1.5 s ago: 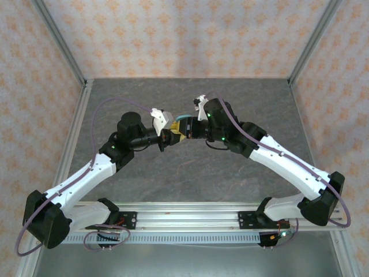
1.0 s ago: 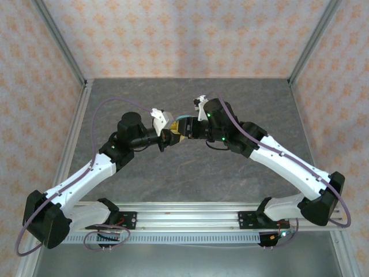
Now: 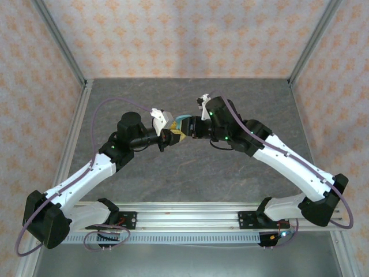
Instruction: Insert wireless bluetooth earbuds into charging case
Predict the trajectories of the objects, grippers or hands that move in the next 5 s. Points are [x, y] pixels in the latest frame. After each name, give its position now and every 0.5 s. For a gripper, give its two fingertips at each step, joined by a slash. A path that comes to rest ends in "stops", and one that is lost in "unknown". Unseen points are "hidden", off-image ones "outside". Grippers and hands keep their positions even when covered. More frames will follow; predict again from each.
blue charging case: [184, 124] [183, 128] [182, 131] [178, 134] [175, 136] [176, 137] [177, 139] [179, 140] [180, 141] stops
small blue earbud: [180, 127] [179, 130] [179, 134] [175, 137] [172, 138] [173, 140] [175, 142] [177, 143] [178, 144] stops
small blue earbud: hidden hidden [220, 128] [220, 128] [220, 128] [216, 132] [213, 140] [211, 151] [211, 152] hidden hidden
robot's left gripper: [183, 127]/[185, 132] [182, 127]/[184, 132] [180, 135]/[182, 139] [176, 139]/[179, 143] [173, 140]/[176, 144] [174, 142]/[177, 145] [176, 144]/[179, 147] [179, 145]/[182, 149] [179, 145]/[181, 148] [179, 146]/[182, 149] [178, 148]/[181, 151]
robot's right gripper: [180, 128]/[186, 127] [214, 114]/[222, 114] [221, 129]/[227, 131] [220, 121]/[224, 122] [216, 122]/[221, 123] [215, 125]/[219, 126] [206, 140]/[209, 140] [204, 148]/[209, 147] [208, 153]/[213, 154] [209, 157]/[211, 158] [205, 152]/[206, 153]

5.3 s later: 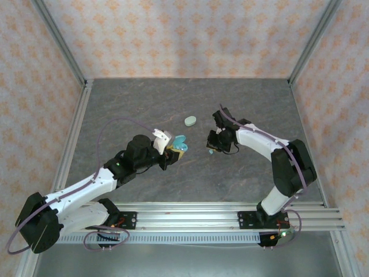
blue charging case: [180, 144] [180, 144] [181, 145] [182, 145] [183, 145] [183, 144] [184, 144] [184, 144] [185, 141] [185, 138] [186, 135]
small blue earbud: [178, 147] [178, 147] [179, 147] [179, 147] [180, 147] [181, 147] [182, 147] [182, 147] [182, 144] [183, 140] [183, 137]
robot's left gripper: [178, 148]/[181, 151] [179, 148]/[182, 151] [180, 149]/[183, 152] [181, 149]/[184, 152] [181, 149]/[184, 152] [183, 148]/[185, 151] [183, 149]/[186, 152] [183, 148]/[186, 151] [183, 147]/[186, 151] [183, 139]/[186, 143] [186, 138]/[188, 141]
robot's right gripper: [207, 148]/[209, 149] [201, 158]/[203, 158] [212, 154]/[213, 154] [213, 145]/[215, 145] [212, 145]/[215, 145] [211, 146]/[215, 147] [208, 146]/[212, 147] [209, 147]/[212, 148] [211, 137]/[213, 137] [201, 131]/[202, 131] [195, 136]/[196, 136]

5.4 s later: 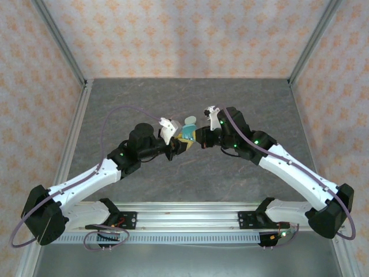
blue charging case: [189, 134] [190, 134] [190, 134] [190, 134] [190, 130] [191, 129] [192, 128] [192, 126] [194, 128] [198, 133] [202, 138]
robot's left gripper: [188, 137]/[191, 141] [189, 138]/[191, 141] [189, 138]/[191, 142] [189, 138]/[191, 142] [189, 133]/[191, 137] [189, 132]/[192, 137] [191, 129]/[193, 133] [192, 127]/[195, 131] [191, 123]/[198, 133] [176, 121]/[186, 134] [152, 131]/[166, 143]
robot's right gripper: [193, 136]/[194, 135] [194, 138]/[195, 137] [192, 138]/[196, 135] [190, 131]/[196, 127] [197, 117]/[208, 116] [189, 118]/[198, 120] [190, 125]/[198, 127] [191, 122]/[194, 124] [190, 120]/[192, 123] [196, 116]/[198, 118] [199, 135]/[202, 137]

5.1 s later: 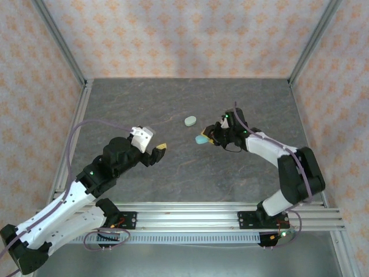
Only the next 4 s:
blue charging case: [202, 139] [210, 127] [206, 122] stops
robot's left gripper: [150, 133]/[164, 144] [148, 135]/[162, 145] [145, 134]/[161, 144] [134, 126]/[153, 133] [110, 127]/[133, 128] [105, 143]/[127, 141] [107, 136]/[128, 134] [112, 129]/[132, 129] [112, 128]/[132, 127]
robot's right gripper: [202, 136]/[205, 138] [208, 123]/[211, 125] [204, 117]/[209, 120] [208, 113]/[223, 118] [247, 122]/[270, 122] [253, 131]/[274, 132] [253, 129]/[274, 132] stops

